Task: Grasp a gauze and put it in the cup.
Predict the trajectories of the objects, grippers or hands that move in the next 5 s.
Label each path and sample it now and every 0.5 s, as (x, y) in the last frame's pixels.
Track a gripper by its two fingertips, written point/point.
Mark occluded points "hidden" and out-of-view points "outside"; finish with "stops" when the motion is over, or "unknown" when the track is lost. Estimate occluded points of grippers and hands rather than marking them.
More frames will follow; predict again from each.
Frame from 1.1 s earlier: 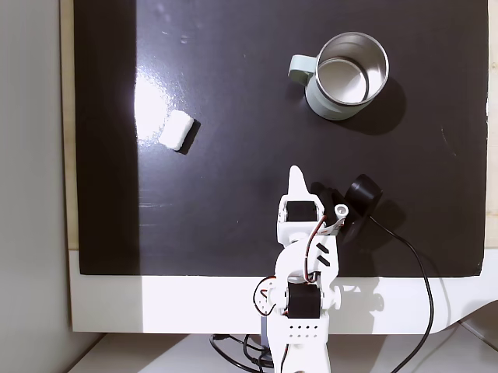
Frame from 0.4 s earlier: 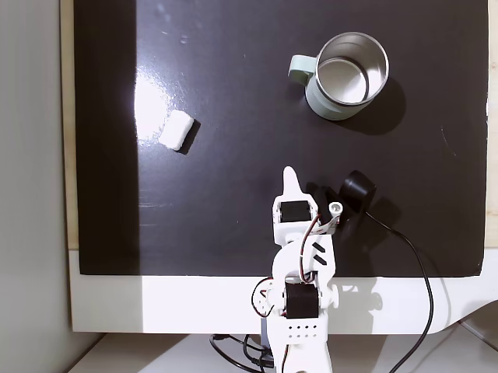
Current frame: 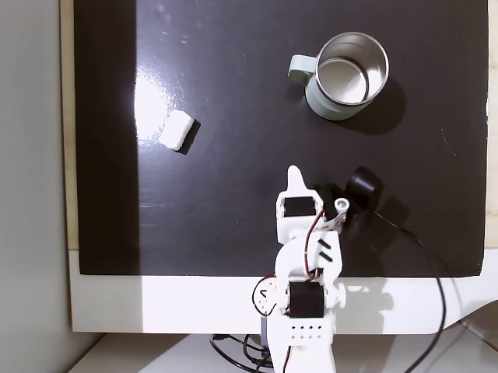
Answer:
gripper: (295, 167)/(295, 167) (265, 128)/(265, 128) (224, 118)/(210, 97) (190, 135)/(171, 117) (188, 137)/(167, 120) (188, 142)/(179, 134) (185, 136)/(180, 132) (208, 105)/(203, 99) (298, 88)/(296, 80) (354, 78)/(353, 70) (347, 79)/(346, 71)

